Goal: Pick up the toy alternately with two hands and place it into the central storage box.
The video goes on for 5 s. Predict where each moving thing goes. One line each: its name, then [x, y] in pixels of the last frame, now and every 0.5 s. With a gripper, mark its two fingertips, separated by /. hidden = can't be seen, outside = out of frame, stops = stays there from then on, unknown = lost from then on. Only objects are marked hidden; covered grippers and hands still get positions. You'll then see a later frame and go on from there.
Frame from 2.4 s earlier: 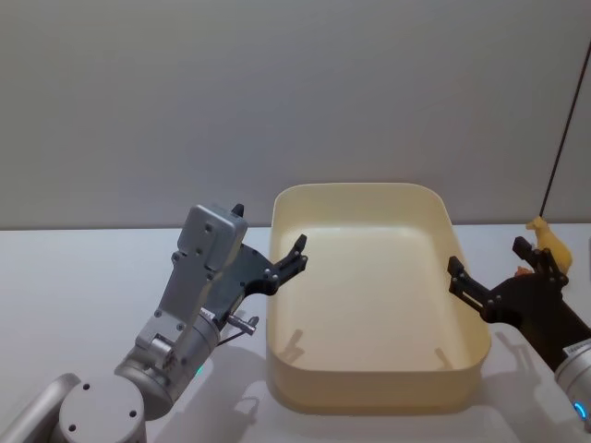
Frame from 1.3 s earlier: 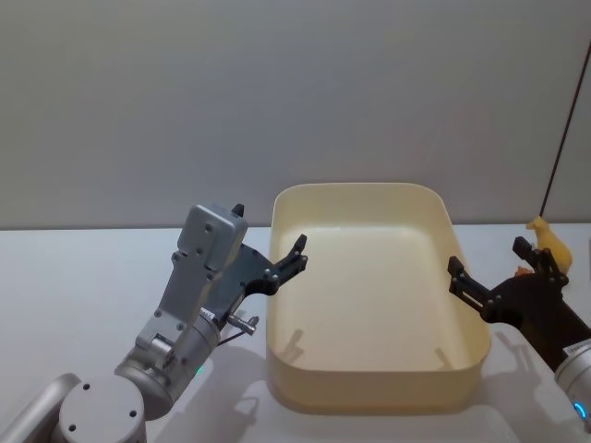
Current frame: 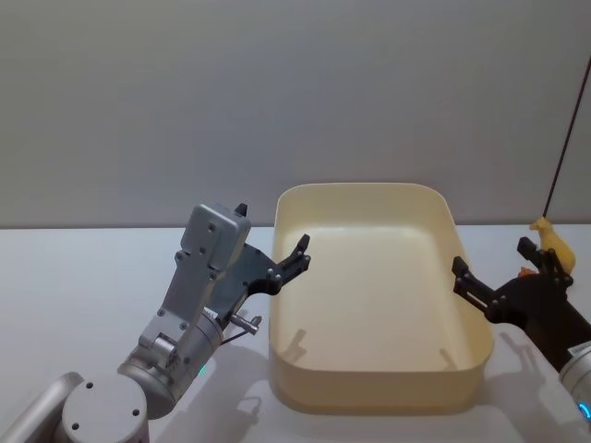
orange toy tiger: [527, 302] [527, 302] [527, 302] [527, 302] [527, 302] [531, 288] [537, 264] [543, 241] [507, 201] [415, 248] [350, 291]
robot's right gripper: [453, 262]/[514, 242] [498, 260]/[561, 243] [518, 283]/[580, 268] [518, 301]/[578, 287] [504, 299]/[557, 286] [509, 295]/[536, 288] [514, 289]/[530, 284] [525, 243]/[542, 238] [502, 186]/[519, 180] [410, 194]/[430, 183] [357, 214]/[397, 189]

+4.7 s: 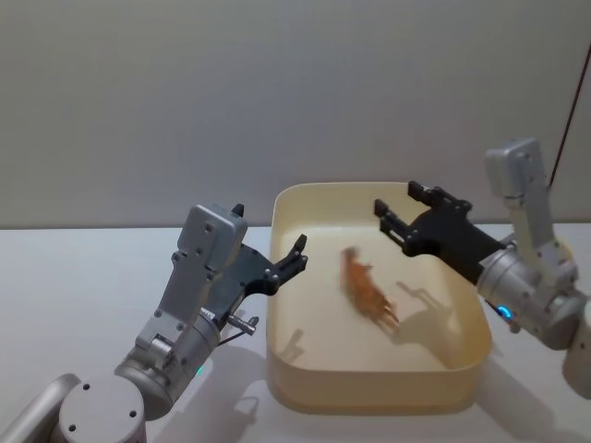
orange toy tiger: [367, 291] [339, 291] [333, 292] stops
yellow toy animal: [552, 251] hidden [552, 251] [552, 251] [552, 251] [552, 251] [552, 251] [547, 251] [534, 252] [529, 252] [535, 198]
robot's right gripper: [378, 205]/[407, 189] [365, 207]/[413, 179] [460, 163]/[517, 141] [566, 173]/outside outside outside [549, 250]/outside [516, 260]/[566, 247] [513, 258]/[541, 249] [516, 254]/[534, 249] [512, 219]/[531, 214]

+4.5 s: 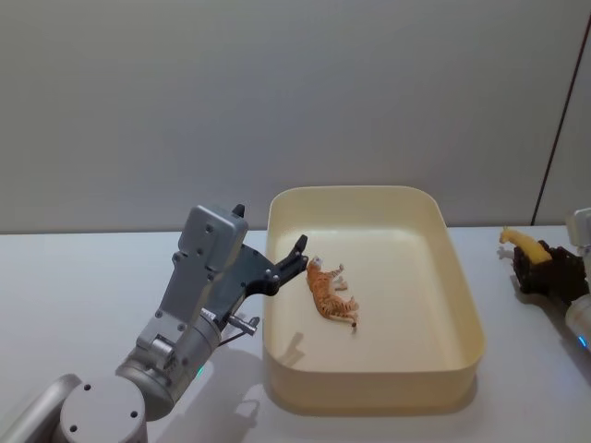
yellow toy animal: [529, 252] [535, 198] [537, 146] [509, 113] [437, 176] [359, 281] stops
robot's left gripper: [238, 219]/[296, 248] [238, 219]/[296, 248] [238, 219]/[296, 248] [238, 219]/[296, 248] [238, 219]/[296, 248] [238, 219]/[296, 248] [238, 219]/[296, 248] [238, 219]/[296, 248] [236, 219]/[294, 247] [207, 220]/[268, 244] [202, 235]/[259, 259]
robot's right gripper: [516, 254]/[534, 249] [512, 219]/[531, 214] [526, 140]/[547, 137] [495, 113]/[515, 110] [424, 130]/[441, 127] [356, 163]/[387, 156] [377, 148]/[421, 138] [451, 127]/[501, 117] [486, 119]/[539, 109] [497, 116]/[552, 107] [500, 116]/[555, 106]

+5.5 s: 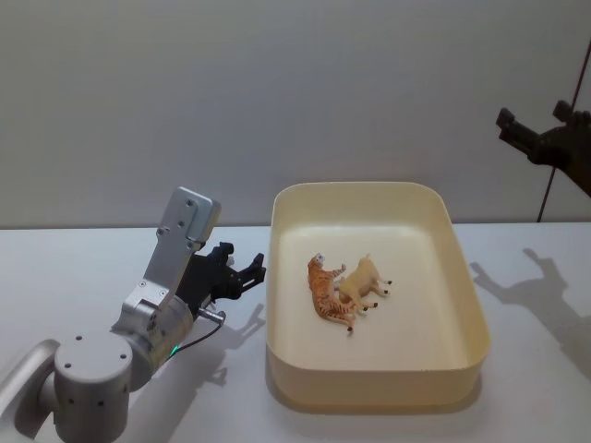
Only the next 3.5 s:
black toy animal: [217, 264] [217, 264] [217, 264] [212, 263] [208, 259] [212, 234] [252, 219] [292, 204]
robot's left gripper: [200, 247]/[253, 268] [180, 253]/[232, 266] [175, 264]/[226, 273] [184, 268]/[218, 274] [194, 268]/[211, 271] [200, 240]/[217, 245] [229, 219]/[246, 227] [281, 198]/[297, 209]

